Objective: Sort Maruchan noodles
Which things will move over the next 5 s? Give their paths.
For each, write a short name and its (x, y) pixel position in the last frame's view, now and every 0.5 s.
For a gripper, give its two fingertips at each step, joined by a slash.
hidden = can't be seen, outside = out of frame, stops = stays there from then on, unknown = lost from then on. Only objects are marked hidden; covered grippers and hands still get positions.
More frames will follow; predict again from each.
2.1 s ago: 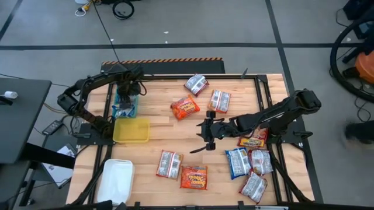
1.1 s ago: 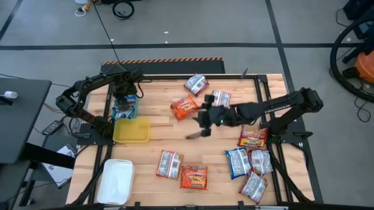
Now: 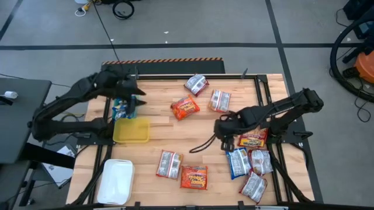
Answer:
blue noodle packet: (238, 163) (238, 163) (237, 159) (223, 143) (206, 122) (191, 105) (173, 95) (140, 87) (130, 90) (131, 93) (127, 98)
robot's left gripper: (147, 95)/(148, 103) (160, 124)/(158, 133) (165, 122)/(164, 131) (181, 108)/(182, 118) (192, 100)/(194, 111) (196, 99)/(197, 108) (180, 95)/(180, 98) (141, 84)/(142, 87) (134, 86)/(135, 89) (134, 92)/(134, 95) (135, 90)/(134, 95)
robot's right gripper: (223, 139)/(224, 131) (237, 156)/(237, 147) (235, 154)/(234, 151) (207, 122)/(207, 122) (198, 108)/(198, 108) (193, 107)/(193, 106) (202, 110)/(202, 101) (203, 109)/(204, 101) (196, 107)/(198, 99) stops

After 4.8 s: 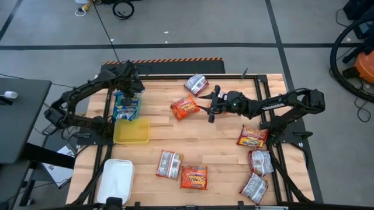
blue noodle packet: (127, 98) (127, 99) (126, 98) (126, 98) (129, 96) (132, 97) (137, 95) (142, 93) (141, 93) (134, 92) (134, 89)
blue noodle packet: (126, 111) (126, 111) (126, 111) (126, 111) (126, 111) (128, 110) (132, 109) (137, 107) stops
teal plastic bin: (127, 106) (127, 106) (127, 106) (128, 105) (129, 105) (131, 105) (135, 105) (140, 103) stops
robot's left gripper: (135, 91)/(134, 94) (134, 84)/(134, 91) (132, 88)/(133, 95) (136, 90)/(135, 95) (139, 88)/(139, 88) (139, 91)/(139, 91) (144, 92)/(144, 92) (143, 84)/(143, 85) (141, 90)/(141, 90) (136, 79)/(139, 87) (156, 105)/(159, 113)
robot's right gripper: (197, 106)/(198, 98) (197, 106)/(199, 98) (198, 107)/(199, 100) (200, 110)/(201, 103) (200, 109)/(201, 101) (200, 108)/(201, 101) (200, 107)/(202, 99) (200, 113)/(202, 106) (201, 119)/(201, 112) (201, 118)/(203, 110) (204, 127)/(204, 118)

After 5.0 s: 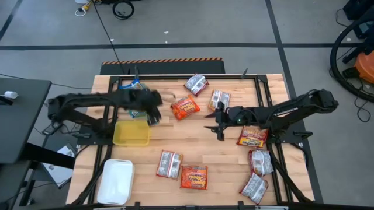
blue noodle packet: (134, 89) (133, 89) (131, 85) (129, 79) stops
blue noodle packet: (139, 106) (139, 106) (135, 101) (130, 94) stops
teal plastic bin: (138, 102) (138, 102) (135, 97) (131, 91) stops
orange noodle packet: (169, 164) (169, 164) (169, 164) (169, 164) (169, 164) (169, 164) (169, 164) (169, 164) (171, 163) (149, 142) (134, 131)
robot's left gripper: (156, 105)/(159, 113) (156, 112)/(160, 116) (140, 111)/(143, 114) (131, 99)/(135, 103) (156, 122)/(158, 129) (168, 162)/(167, 171) (168, 172)/(168, 184) (169, 169)/(167, 178) (170, 170)/(170, 171) (144, 149)/(144, 149) (133, 128)/(133, 128)
robot's right gripper: (204, 127)/(204, 118) (207, 144)/(206, 134) (207, 153)/(206, 144) (203, 147)/(203, 138) (203, 140)/(203, 131) (208, 150)/(208, 140) (212, 153)/(213, 144) (212, 151)/(214, 141) (214, 147)/(214, 138) (214, 147)/(214, 139) (209, 146)/(210, 138)

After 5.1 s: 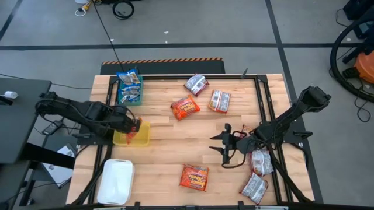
yellow plastic bin: (131, 134) (136, 126) (139, 121) (141, 122) (142, 123) (141, 123) (140, 124) (140, 124) (140, 123) (141, 122) (141, 117)
orange noodle packet: (132, 130) (140, 123) (146, 118) (148, 120) (150, 122) (148, 124) (147, 125) (147, 125) (147, 124) (147, 121) (143, 114)
robot's left gripper: (131, 126)/(132, 126) (141, 119)/(141, 119) (147, 116)/(148, 116) (149, 120)/(149, 120) (149, 121)/(150, 121) (148, 118)/(151, 120) (138, 137)/(139, 142) (134, 132)/(138, 141) (147, 124)/(152, 134) (148, 123)/(149, 124) (143, 115)/(143, 115)
robot's right gripper: (209, 147)/(210, 139) (207, 147)/(208, 139) (197, 148)/(198, 140) (182, 129)/(184, 122) (161, 132)/(163, 125) (165, 141)/(166, 133) (191, 144)/(193, 137) (196, 141)/(199, 132) (201, 134)/(204, 125) (203, 134)/(206, 125) (187, 136)/(190, 126)

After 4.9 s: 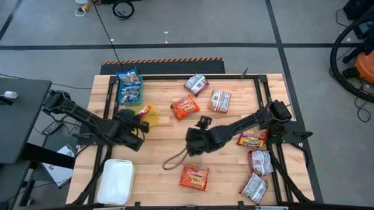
yellow plastic bin: (141, 117) (143, 118) (146, 131) (143, 136) (142, 140) (145, 148) stops
orange noodle packet: (143, 114) (146, 115) (146, 129) (139, 136) (139, 145) (144, 151) (149, 152) (154, 150) (155, 148) stops
robot's left gripper: (141, 115)/(142, 115) (144, 116)/(144, 116) (142, 128)/(143, 128) (139, 138)/(139, 139) (136, 146)/(136, 146) (141, 151)/(141, 151) (148, 151)/(148, 151) (151, 148)/(151, 148) (159, 147)/(159, 147) (162, 142)/(161, 143) (164, 138)/(160, 142)
robot's right gripper: (193, 135)/(196, 125) (172, 129)/(174, 119) (163, 122)/(166, 113) (162, 142)/(161, 132) (165, 155)/(165, 144) (168, 159)/(169, 148) (164, 150)/(164, 140) (166, 154)/(166, 144) (162, 148)/(162, 138) (163, 149)/(162, 139) (168, 150)/(168, 140)

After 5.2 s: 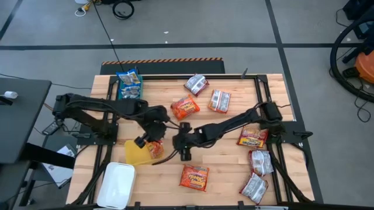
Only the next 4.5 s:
orange noodle packet: (154, 146) (155, 145) (154, 145) (154, 145) (154, 145) (154, 145) (154, 145) (155, 145) (155, 145) (152, 138)
orange noodle packet: (185, 107) (185, 107) (185, 107) (185, 108) (183, 110) (182, 125) (179, 128) (155, 135) (138, 141) (139, 140)
robot's left gripper: (163, 138)/(158, 143) (144, 148)/(142, 154) (144, 141)/(143, 147) (149, 120)/(150, 126) (165, 111)/(164, 123) (182, 115)/(179, 127) (183, 123)/(181, 129) (153, 127)/(149, 131) (134, 138)/(129, 141) (136, 148)/(131, 149)
robot's right gripper: (176, 147)/(176, 137) (184, 125)/(183, 116) (184, 116)/(183, 110) (184, 110)/(184, 110) (187, 113)/(187, 113) (186, 129)/(186, 129) (185, 125)/(185, 124) (194, 121)/(195, 113) (194, 126)/(195, 119) (194, 128)/(195, 121)

